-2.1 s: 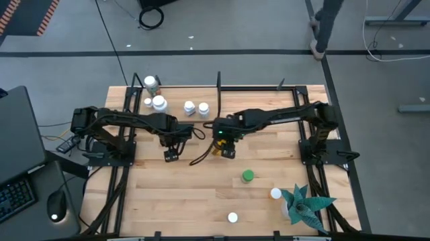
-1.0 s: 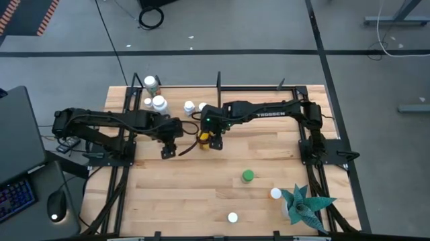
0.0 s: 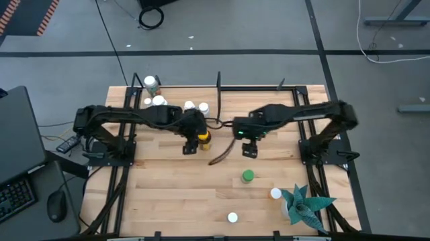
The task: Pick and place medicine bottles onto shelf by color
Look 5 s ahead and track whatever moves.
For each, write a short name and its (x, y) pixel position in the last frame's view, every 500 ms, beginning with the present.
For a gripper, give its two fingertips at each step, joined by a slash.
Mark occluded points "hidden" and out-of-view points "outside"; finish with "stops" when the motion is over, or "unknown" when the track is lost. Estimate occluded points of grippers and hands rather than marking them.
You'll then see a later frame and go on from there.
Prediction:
amber bottle with yellow cap: (204, 139) (204, 139) (204, 139) (204, 139) (204, 139) (204, 139) (204, 121) (198, 102) (188, 92) (179, 82) (173, 90)
robot's left gripper: (201, 129)/(201, 142) (205, 123)/(206, 136) (206, 125)/(207, 137) (204, 128)/(205, 139) (203, 131)/(204, 143) (201, 131)/(201, 140) (200, 116)/(201, 125) (192, 94)/(195, 103) (173, 70)/(177, 78) (173, 73)/(178, 80) (171, 79)/(177, 85)
robot's right gripper: (244, 147)/(247, 134) (260, 153)/(264, 141) (262, 154)/(266, 142) (264, 159)/(267, 147) (265, 160)/(268, 148) (266, 160)/(269, 148) (265, 159)/(269, 147) (266, 160)/(269, 147) (265, 160)/(268, 147) (265, 159)/(268, 147) (262, 156)/(266, 143)

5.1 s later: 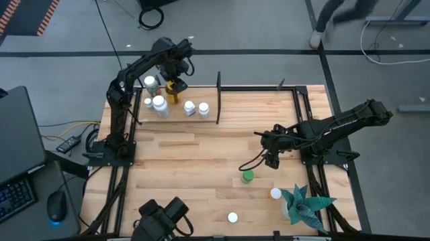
robot's left gripper: (169, 83)/(175, 89) (166, 84)/(172, 91) (165, 84)/(172, 91) (162, 79)/(171, 89) (162, 75)/(172, 87) (173, 79)/(183, 92) (182, 97)/(190, 114) (187, 117)/(194, 135) (189, 139)/(197, 160) (196, 161)/(205, 179) (213, 167)/(215, 181)
robot's right gripper: (262, 156)/(265, 144) (261, 156)/(264, 144) (261, 158)/(264, 146) (261, 160)/(265, 147) (261, 160)/(265, 148) (262, 160)/(265, 148) (262, 162)/(266, 151) (261, 162)/(265, 151) (254, 158)/(260, 148) (251, 164)/(256, 154) (252, 171)/(256, 160)

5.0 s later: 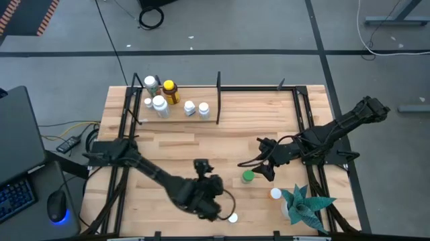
bottle with green cap: (247, 177) (247, 177) (247, 177) (247, 177) (247, 177) (247, 177) (247, 177) (238, 167) (220, 143) (211, 138) (209, 140)
robot's left gripper: (213, 167)/(215, 181) (224, 161)/(225, 171) (223, 153)/(223, 162) (221, 147)/(222, 155) (215, 153)/(216, 160) (213, 156)/(214, 162) (206, 154)/(207, 159) (186, 144)/(189, 149) (186, 147)/(188, 151) stops
robot's right gripper: (252, 171)/(256, 160) (257, 177)/(259, 164) (254, 176)/(256, 163) (253, 174)/(255, 161) (249, 179)/(251, 163) (247, 182)/(252, 166) (249, 181)/(252, 168) (238, 170)/(241, 161) (222, 146)/(224, 138) (213, 141)/(215, 133) (210, 144)/(212, 135)

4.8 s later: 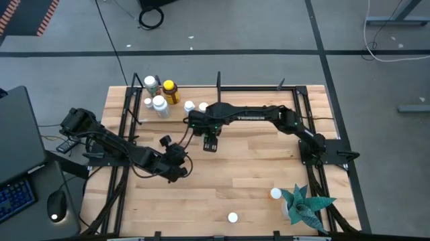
robot's left gripper: (186, 148)/(188, 152) (186, 150)/(188, 154) (186, 148)/(188, 152) (192, 150)/(194, 153) (202, 149)/(204, 156) (203, 126)/(206, 138) (210, 132)/(211, 144) (208, 129)/(210, 141) (207, 132)/(208, 143) (208, 132)/(210, 143) (205, 132)/(206, 140)
robot's right gripper: (210, 142)/(212, 134) (209, 144)/(211, 134) (214, 138)/(217, 126) (226, 143)/(231, 131) (237, 145)/(241, 134) (241, 146)/(244, 135) (244, 149)/(247, 138) (246, 151)/(248, 140) stops

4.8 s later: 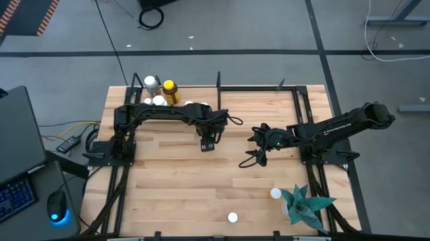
bottle with green cap: hidden (204, 130) (197, 107) (189, 85) (190, 91) stops
robot's left gripper: (208, 134)/(210, 142) (203, 121)/(205, 129) (196, 90)/(198, 98) (188, 77)/(190, 84) (188, 83)/(191, 89) (189, 86)/(192, 93) (188, 87)/(193, 95) (186, 82)/(192, 91) (191, 83)/(197, 95) (207, 116)/(210, 131) (214, 151)/(216, 167)

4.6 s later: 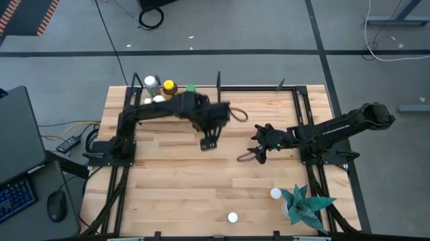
robot's left gripper: (209, 123)/(212, 139) (213, 156)/(215, 172) (217, 172)/(220, 188) (225, 186)/(226, 202) (219, 174)/(218, 188) (201, 162)/(202, 174) (195, 164)/(196, 175) stops
robot's right gripper: (247, 149)/(251, 139) (246, 144)/(251, 135) (245, 138)/(250, 130) (245, 139)/(250, 130) (245, 148)/(248, 137) (255, 170)/(256, 157) (262, 189)/(265, 177) (268, 193)/(274, 182) (275, 196)/(282, 185) (274, 200)/(282, 189) (273, 201)/(281, 190)

